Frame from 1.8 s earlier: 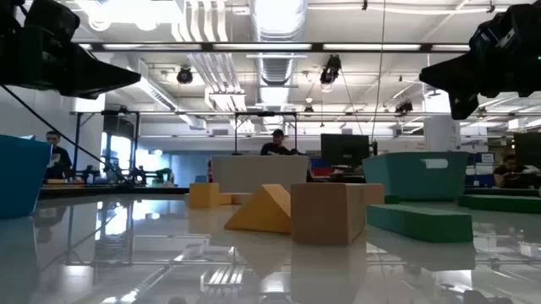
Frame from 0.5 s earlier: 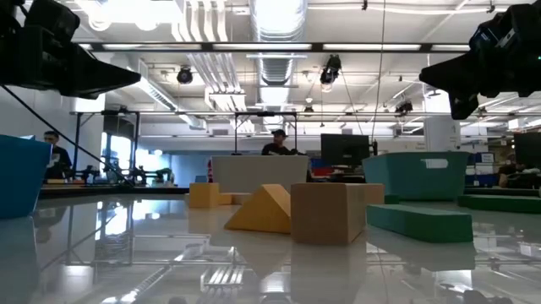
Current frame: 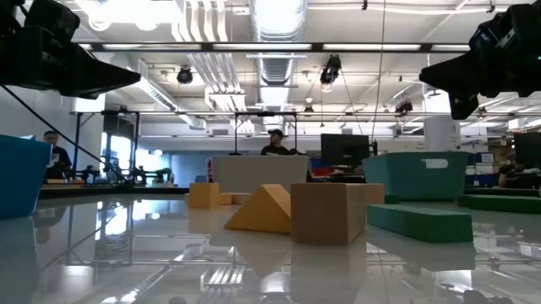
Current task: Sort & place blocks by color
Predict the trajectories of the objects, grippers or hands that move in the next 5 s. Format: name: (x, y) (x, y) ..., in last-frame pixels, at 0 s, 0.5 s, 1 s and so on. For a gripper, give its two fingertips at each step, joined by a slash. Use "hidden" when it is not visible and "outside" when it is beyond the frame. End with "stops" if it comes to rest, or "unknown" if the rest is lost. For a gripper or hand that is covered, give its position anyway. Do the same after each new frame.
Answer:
robot's left gripper: (139, 89)/(139, 89) (139, 89)/(139, 89) (139, 83)/(139, 83) (140, 51)/(140, 50) (130, 6)/(130, 6) outside stops
robot's right gripper: (418, 93)/(417, 95) (418, 93)/(417, 95) (418, 92)/(417, 94) (413, 96)/(413, 99) (412, 55)/(411, 58) (392, 49)/(392, 51) (381, 80)/(381, 82) (436, 128)/(437, 129) (504, 159)/(506, 160) (510, 172)/(517, 174) (507, 190)/(519, 189)

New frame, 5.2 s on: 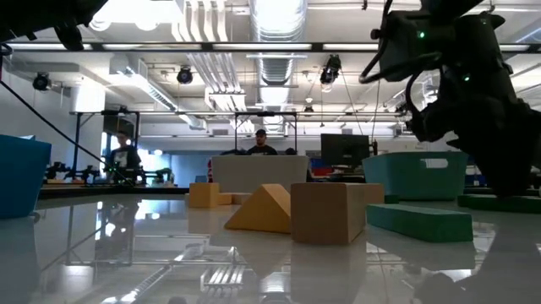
flat green block: (489, 201) (491, 199) (496, 200) (470, 175) (399, 111) (367, 90) (405, 128) hidden hidden hidden hidden
long green block: (509, 204) (503, 204) (496, 203) stops
robot's right gripper: (510, 201)/(522, 197) (496, 214)/(502, 210) (493, 212)/(496, 209) (481, 179)/(483, 180) (387, 100)/(391, 105) (355, 90)/(361, 91) (391, 132)/(397, 133) (409, 164)/(414, 163) (403, 178)/(411, 175) (374, 124)/(382, 126) (354, 73)/(356, 79)

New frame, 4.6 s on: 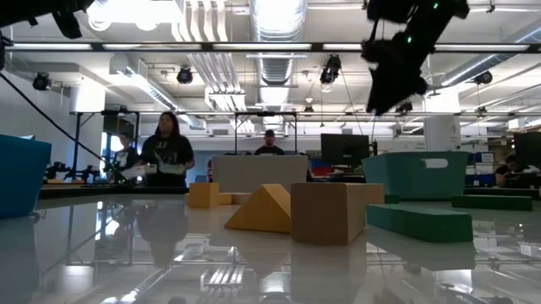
robot's left gripper: outside outside outside (239, 13)/(239, 12) (223, 107)/(223, 107) (204, 157)/(198, 158) (212, 167)/(205, 170) (211, 179)/(204, 183) (214, 185)/(207, 190) (208, 191)/(202, 195) (213, 185)/(209, 187)
robot's right gripper: (365, 109)/(372, 112) (357, 70)/(357, 76) (385, 58)/(379, 66) (398, 47)/(391, 55) (399, 49)/(391, 57) (399, 49)/(392, 57) stops

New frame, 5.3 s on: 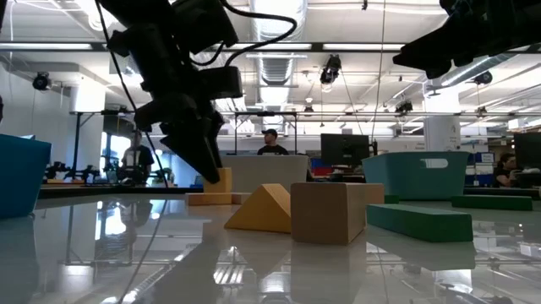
yellow cube: (217, 181) (232, 152) (240, 117) (244, 101) hidden hidden hidden hidden hidden hidden hidden
robot's left gripper: (221, 175)/(217, 177) (234, 148)/(230, 148) (244, 110)/(240, 108) (245, 94)/(240, 91) (164, 49)/(155, 36) outside outside outside outside (156, 83)/(151, 72) (198, 131)/(196, 131)

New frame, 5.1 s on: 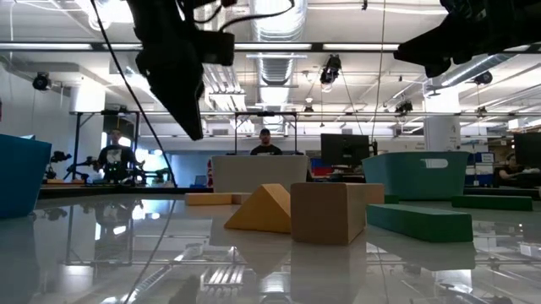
flat tan block: (209, 199) (209, 199) (209, 199) (209, 199) (209, 199) (209, 199) (208, 199) (208, 197) (216, 175) (254, 90) (269, 98)
robot's left gripper: (199, 140)/(197, 140) (213, 149)/(213, 150) (214, 149)/(215, 150) (215, 148)/(218, 150) (215, 173)/(218, 179) (207, 194)/(209, 202) (206, 198)/(208, 206) (206, 200)/(207, 205) (216, 169)/(217, 172) (253, 90)/(255, 90) (267, 99)/(268, 100)

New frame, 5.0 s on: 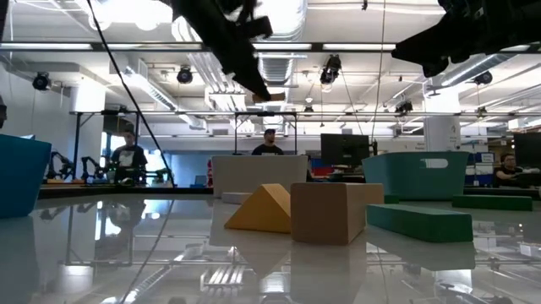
robot's left gripper: (267, 99)/(268, 100) (266, 153)/(266, 155) (262, 170)/(261, 174) (270, 138)/(272, 141) (277, 55)/(279, 48) (247, 40)/(248, 30) (233, 50)/(235, 41) (228, 58)/(228, 50) (226, 61)/(226, 54) stops
robot's right gripper: (394, 50)/(390, 55) (394, 52)/(391, 55) (394, 52)/(391, 56) (394, 52)/(391, 56) (385, 67)/(383, 71) (363, 66)/(362, 70) (336, 67)/(336, 71) (328, 98)/(329, 101) (321, 148)/(322, 150) (311, 183)/(316, 183) (316, 210)/(323, 205)

